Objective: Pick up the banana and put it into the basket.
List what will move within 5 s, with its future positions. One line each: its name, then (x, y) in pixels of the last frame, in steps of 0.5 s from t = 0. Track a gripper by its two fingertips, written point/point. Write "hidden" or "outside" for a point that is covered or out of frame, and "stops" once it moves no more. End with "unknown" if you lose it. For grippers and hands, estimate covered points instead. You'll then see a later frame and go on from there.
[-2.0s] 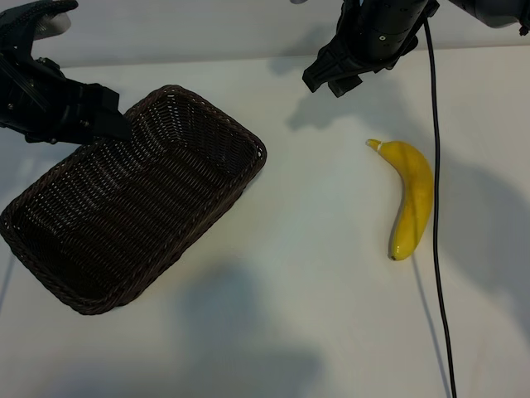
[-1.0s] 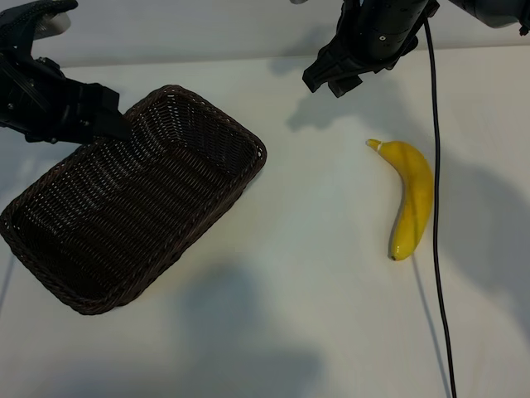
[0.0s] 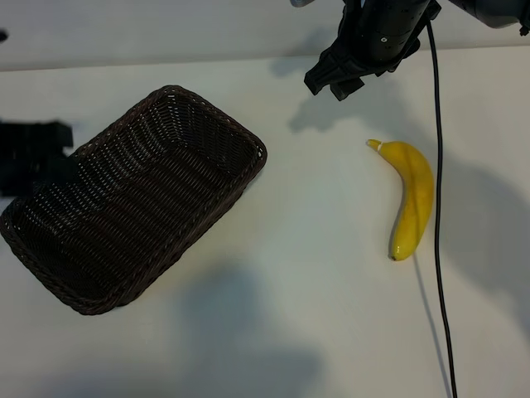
dark brown wicker basket: (133, 199) (133, 199) (133, 199) (137, 196) (140, 194) (141, 193) (136, 199) (138, 201) (154, 205) (177, 211) (189, 207)
robot's left gripper: (34, 182)/(77, 169) outside/(34, 241) outside/(38, 267) outside/(33, 258) (16, 262)/(53, 238) (23, 272)/(60, 248) (41, 273)/(59, 261) (45, 267)/(57, 259) (63, 263)/(75, 256) (78, 246)/(89, 241) (81, 213)/(92, 210)

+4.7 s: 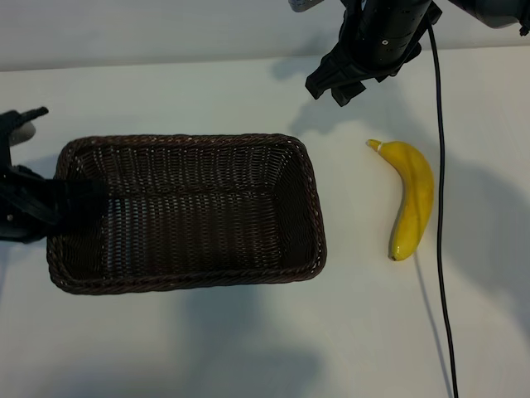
dark brown wicker basket: (186, 213) (192, 203) (197, 193) (201, 191) (213, 175) (218, 175) (218, 181) (219, 187) (223, 193) (226, 197) (226, 197)
robot's left gripper: (79, 225)/(90, 221) (91, 208)/(101, 205) (87, 196)/(97, 193) (99, 195)/(109, 193) (114, 181)/(123, 178) (127, 178)/(135, 175) (131, 196)/(139, 193) (126, 201)/(134, 198) (126, 203)/(135, 199) (125, 211)/(151, 198) (106, 215)/(134, 204)

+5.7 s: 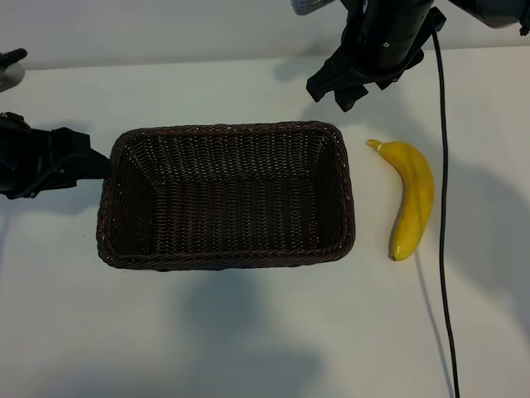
robot's right gripper: (343, 105)/(376, 87) (380, 101)/(415, 78) (411, 57)/(452, 36) (435, 138)/(473, 119) (421, 167)/(457, 150) (400, 161)/(435, 146) (394, 173)/(427, 159) (397, 171)/(430, 155) (396, 171)/(429, 156) (394, 173)/(428, 158) (397, 190)/(429, 175)

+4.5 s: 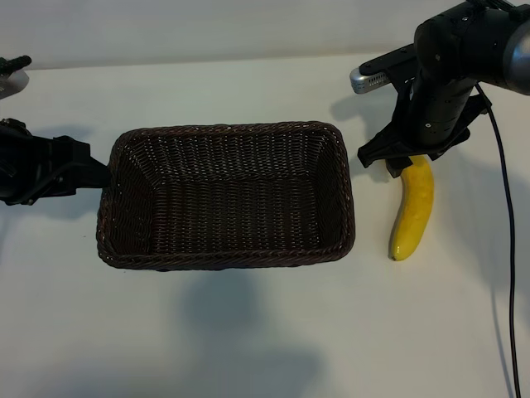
yellow banana: (412, 194) (416, 194) (415, 204) (417, 190) (431, 159) (438, 132) (385, 141) (318, 153) (283, 160) (265, 161) (242, 179)
robot's right gripper: (394, 173)/(428, 158) (397, 192)/(429, 177) (396, 196)/(428, 182) (400, 202)/(424, 191) (415, 178)/(441, 166) (431, 125)/(461, 113) (374, 141)/(402, 126) (300, 158)/(325, 139) (267, 159)/(288, 138) (256, 167)/(265, 138) (230, 188)/(234, 159)

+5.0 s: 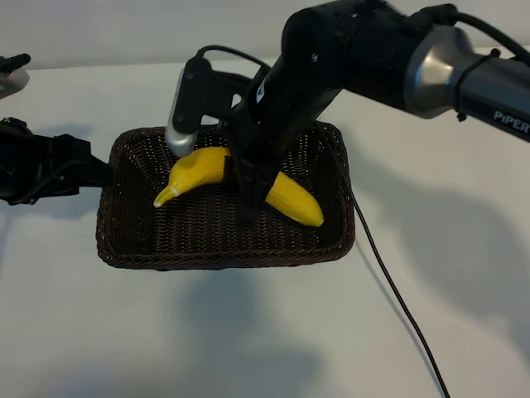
yellow banana: (240, 181) (236, 192) (232, 204) (228, 215) (227, 215) (223, 224) (224, 219) stops
robot's right gripper: (228, 190)/(232, 161) (218, 203)/(222, 175) (218, 208)/(222, 181) (217, 224)/(222, 199) (216, 225)/(222, 199) (211, 231)/(221, 195) (213, 220)/(228, 181) (245, 188)/(264, 151) (295, 162)/(321, 131) (302, 159)/(330, 129) (302, 166)/(331, 137)

